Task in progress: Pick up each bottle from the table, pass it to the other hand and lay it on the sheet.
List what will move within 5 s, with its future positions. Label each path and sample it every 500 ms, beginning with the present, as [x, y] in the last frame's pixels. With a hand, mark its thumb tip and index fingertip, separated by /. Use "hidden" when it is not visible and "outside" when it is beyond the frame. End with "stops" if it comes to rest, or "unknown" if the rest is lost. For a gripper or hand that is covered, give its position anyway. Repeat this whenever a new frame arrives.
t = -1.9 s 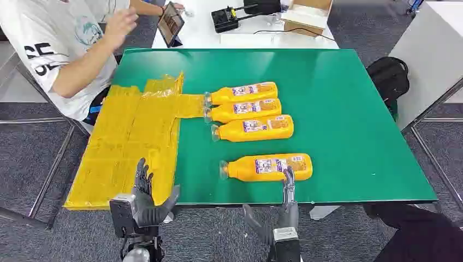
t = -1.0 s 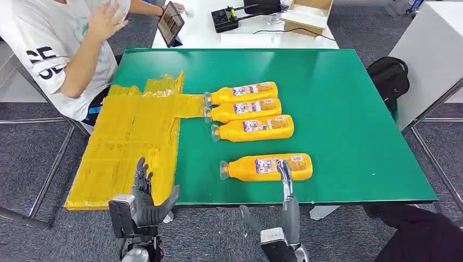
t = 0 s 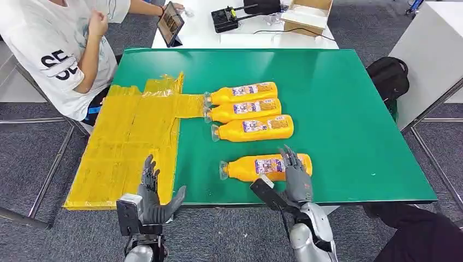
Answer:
orange detergent bottle: [268, 168] [272, 165] [275, 162] [276, 164] [276, 164] [277, 161] [282, 153] [285, 147] [275, 145] [270, 130] [266, 137]
left robot hand: [184, 187]/[151, 156] [187, 187]/[155, 156] [189, 187]/[158, 156] [190, 187]/[159, 156] [189, 187]/[159, 157] [191, 188]/[161, 158] [194, 189]/[166, 158] [197, 188]/[170, 158] [199, 188]/[172, 158] [201, 188]/[173, 157] [204, 187]/[178, 155]
right robot hand: [262, 176]/[281, 149] [268, 175]/[282, 146] [272, 173]/[283, 143] [271, 172]/[279, 141] [271, 172]/[280, 141] [276, 169]/[286, 139] [283, 162]/[293, 137] [286, 158]/[295, 137] [282, 158]/[290, 138] [280, 153]/[301, 115] [275, 162]/[298, 120]
human hand (person in white shirt) on the left: [103, 14]/[106, 17] [106, 34]/[109, 37] [108, 51]/[112, 53] [111, 49]/[116, 51] [111, 48]/[116, 50] [112, 48]/[117, 51] [113, 51]/[118, 53] [115, 52]/[120, 54] [113, 54]/[118, 57] [114, 52]/[120, 54] [114, 51]/[120, 54]

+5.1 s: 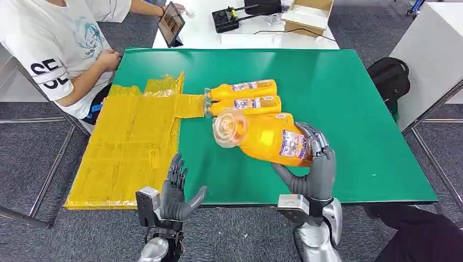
orange detergent bottle: [265, 139] [231, 159] [235, 159] [249, 156] [237, 158] [210, 170] [195, 176] [181, 179] [169, 175] [161, 176] [152, 167]
orange detergent bottle: [255, 125] [255, 125] [255, 125] [255, 125] [255, 125] [255, 125] [255, 125] [255, 125] [267, 165] [267, 170] [264, 169]
left robot hand: [205, 187]/[179, 154] [199, 180]/[172, 143] [202, 181]/[175, 142] [205, 182]/[179, 142] [209, 183]/[182, 143] [211, 185]/[186, 147] [213, 186]/[189, 149] [215, 183]/[189, 152] [205, 179]/[184, 159] [199, 178]/[179, 159] [190, 168]/[168, 149]
right robot hand: [274, 164]/[297, 123] [241, 185]/[259, 145] [237, 185]/[255, 153] [246, 180]/[267, 152] [239, 181]/[260, 152] [220, 194]/[234, 162] [213, 202]/[220, 166] [203, 206]/[206, 167] [190, 208]/[194, 161] [185, 208]/[187, 161] [179, 208]/[191, 156]
human hand (person in white shirt) on the left: [114, 51]/[120, 54] [115, 51]/[121, 54] [114, 50]/[119, 53] [114, 51]/[119, 53] [114, 51]/[119, 54] [115, 51]/[120, 54] [149, 49]/[155, 52] [221, 111]/[229, 125] [234, 159]/[237, 174] [234, 160]/[234, 176] [227, 160]/[227, 179]

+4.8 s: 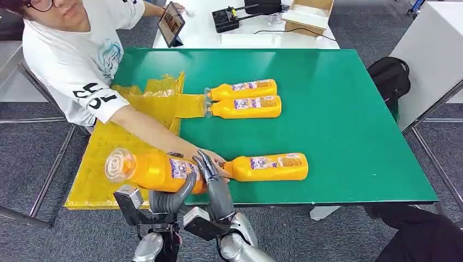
orange detergent bottle: [156, 172] [146, 159] [133, 138] [129, 139] [140, 145] [144, 147] [145, 146] [145, 145] [145, 145] [145, 133] [145, 112]
left robot hand: [194, 174]/[172, 153] [183, 160]/[161, 142] [158, 142]/[123, 131] [138, 152]/[119, 127] [143, 160]/[139, 130] [147, 160]/[142, 128] [150, 157]/[141, 125] [153, 148]/[143, 122] [133, 128]/[97, 109] [125, 123]/[72, 106] [135, 133]/[81, 113]
right robot hand: [181, 208]/[194, 156] [176, 208]/[186, 156] [212, 191]/[216, 136] [246, 188]/[258, 123] [252, 189]/[266, 121] [247, 183]/[255, 123] [242, 178]/[245, 126] [241, 176]/[243, 129] [223, 178]/[233, 132] [222, 179]/[235, 136] [240, 179]/[250, 141]
human hand (person in white shirt) on the left: [226, 162]/[229, 178] [229, 157]/[224, 181] [141, 64]/[143, 73] [102, 21]/[109, 24] [113, 28]/[119, 31] [116, 33]/[122, 36] [116, 36]/[121, 39] [114, 38]/[119, 41] [121, 55]/[128, 58] [125, 60]/[132, 64] [121, 49]/[128, 55]
human hand (person in white shirt) on the right: [179, 13]/[185, 9] [179, 13]/[185, 9] [178, 13]/[184, 9] [178, 13]/[184, 9] [178, 13]/[184, 9] [179, 14]/[186, 10] [181, 15]/[189, 10] [181, 15]/[190, 10] [184, 17]/[192, 14] [186, 18]/[195, 16] [186, 19]/[196, 16]
human hand (person in black): outside outside [396, 245]/[391, 254] [389, 235]/[385, 244] [377, 229]/[373, 238] [374, 230]/[371, 240] [375, 231]/[373, 243] [410, 231]/[399, 245] outside outside outside

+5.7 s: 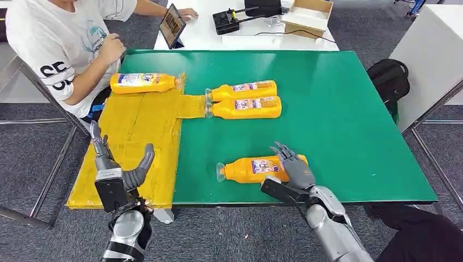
orange detergent bottle: [264, 169] [261, 167] [257, 165] [254, 164] [235, 170] [231, 170] [229, 171] [229, 172] [229, 173] [226, 173] [219, 168]
left robot hand: [150, 145]/[93, 122] [155, 145]/[101, 122] [161, 145]/[109, 121] [166, 145]/[117, 120] [169, 144]/[121, 118] [170, 145]/[124, 120] [173, 146]/[128, 121] [180, 147]/[137, 120] [182, 147]/[140, 120] [185, 147]/[143, 120] [189, 146]/[148, 119]
right robot hand: [265, 179]/[271, 147] [269, 174]/[276, 144] [273, 169]/[280, 140] [276, 164]/[284, 137] [265, 173]/[261, 143] [268, 168]/[262, 138] [263, 167]/[254, 138] [249, 173]/[233, 143] [244, 175]/[229, 147] [242, 178]/[229, 152] [237, 179]/[226, 153]
human hand (person in white shirt) on the left: [116, 35]/[122, 42] [118, 38]/[124, 44] [120, 41]/[126, 47] [122, 44]/[128, 49] stops

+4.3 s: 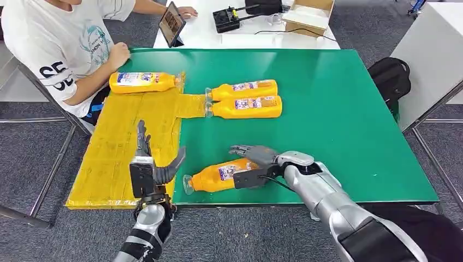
orange detergent bottle: [229, 174] [222, 170] [208, 162] [225, 112] [259, 92] [250, 111] [213, 151] [213, 153] [209, 156] [199, 159] [190, 163]
orange detergent bottle: [245, 107] [245, 107] [245, 107] [245, 107] [245, 107] [245, 107] [255, 121] [261, 149] [265, 166] stops
left robot hand: [183, 148]/[141, 121] [187, 147]/[146, 119] [188, 147]/[146, 120] [182, 149]/[139, 124] [173, 147]/[127, 124] [182, 152]/[148, 122] [206, 166]/[182, 131] [210, 169]/[188, 138] [212, 171]/[191, 141] [210, 171]/[191, 139] [208, 171]/[191, 136]
right robot hand: [244, 178]/[230, 151] [239, 179]/[227, 153] [228, 178]/[218, 149] [235, 141]/[245, 107] [258, 126]/[281, 90] [252, 143]/[273, 106] [218, 181]/[232, 143] [218, 184]/[231, 146] [216, 187]/[226, 149] [209, 191]/[216, 152] [202, 194]/[205, 156]
human hand (person in white shirt) on the left: [123, 44]/[129, 49] [122, 45]/[128, 49] [123, 44]/[129, 49] [123, 44]/[129, 49] [122, 43]/[128, 48] [148, 35]/[154, 39] [233, 119]/[231, 133] [224, 140]/[225, 154] [204, 138]/[206, 150] [165, 101]/[169, 108] [127, 64]/[132, 66]
human hand (person in white shirt) on the right: [187, 18]/[198, 15] [186, 19]/[196, 16] [186, 18]/[197, 15] [187, 18]/[197, 15] [187, 17]/[198, 14] [187, 17]/[197, 14] [187, 17]/[198, 14] [187, 17]/[198, 14] [186, 16]/[197, 12] [186, 16]/[194, 9] [185, 15]/[191, 5]

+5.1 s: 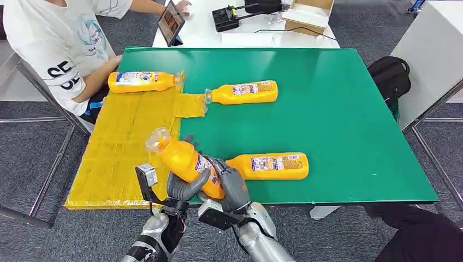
orange detergent bottle: [188, 164] [187, 158] [185, 152] [184, 146] [135, 114] [148, 114] [137, 138] [138, 145] [138, 149] stops
left robot hand: [208, 171]/[191, 135] [207, 164]/[183, 137] [206, 158]/[174, 139] [205, 151]/[166, 141] [160, 115]/[116, 114] [161, 122]/[135, 96] [149, 150]/[150, 119] [150, 158]/[152, 127] [152, 161]/[151, 130] [154, 153]/[146, 123] [156, 147]/[143, 117]
right robot hand: [200, 195]/[203, 156] [195, 193]/[203, 151] [190, 191]/[202, 146] [184, 189]/[201, 140] [195, 179]/[201, 127] [213, 170]/[214, 117] [229, 165]/[234, 110] [228, 165]/[233, 110] [226, 165]/[230, 111] [223, 165]/[226, 115] [220, 166]/[222, 118]
human hand (person in black): outside outside outside outside [428, 250]/[420, 257] [388, 237]/[382, 247] [376, 232]/[373, 242] [372, 233]/[371, 244] [377, 232]/[376, 245] [395, 229]/[390, 246] [409, 227]/[402, 246]

